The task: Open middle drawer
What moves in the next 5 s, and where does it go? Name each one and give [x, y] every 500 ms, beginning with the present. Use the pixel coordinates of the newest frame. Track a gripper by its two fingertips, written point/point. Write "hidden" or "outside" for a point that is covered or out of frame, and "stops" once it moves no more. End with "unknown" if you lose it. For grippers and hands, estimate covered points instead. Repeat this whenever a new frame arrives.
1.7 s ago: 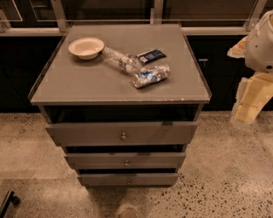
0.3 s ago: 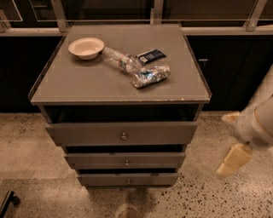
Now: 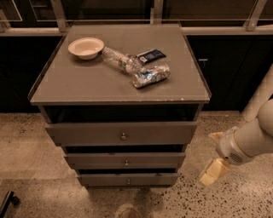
robot gripper: [203, 183]/[209, 135] [196, 188]/[208, 145] [190, 194]/[208, 155] [182, 187]/[194, 165] [183, 181]/[188, 172] [183, 177]/[184, 174] [179, 172]/[180, 169] [176, 164]/[178, 161] [174, 161]/[176, 158] [170, 158]/[172, 155] [163, 151]/[165, 149]

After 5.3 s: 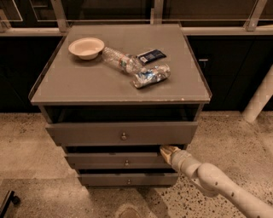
gray drawer with knob: [125, 157] [125, 157] [125, 157] [125, 159] [125, 161] [125, 161] [125, 162] [125, 166] [124, 172] [124, 173] [124, 175]
robot gripper: [160, 149]/[162, 146] [157, 147]/[160, 145] [155, 146]/[157, 144] [154, 149]/[156, 147] [153, 152]/[155, 149] [154, 153]/[155, 150] [154, 155]/[155, 152] [158, 161]/[159, 158] [161, 168]/[163, 165] [160, 171]/[162, 168] [159, 174]/[161, 171]

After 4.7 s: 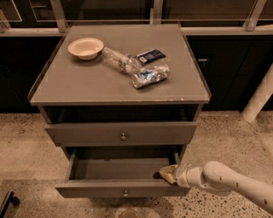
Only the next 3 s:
robot gripper: [160, 172]/[161, 169] [159, 176]/[161, 173] [162, 179]/[163, 176] [171, 179]/[173, 176] [172, 183]/[181, 174] [169, 190]/[188, 172] [166, 196]/[195, 169]

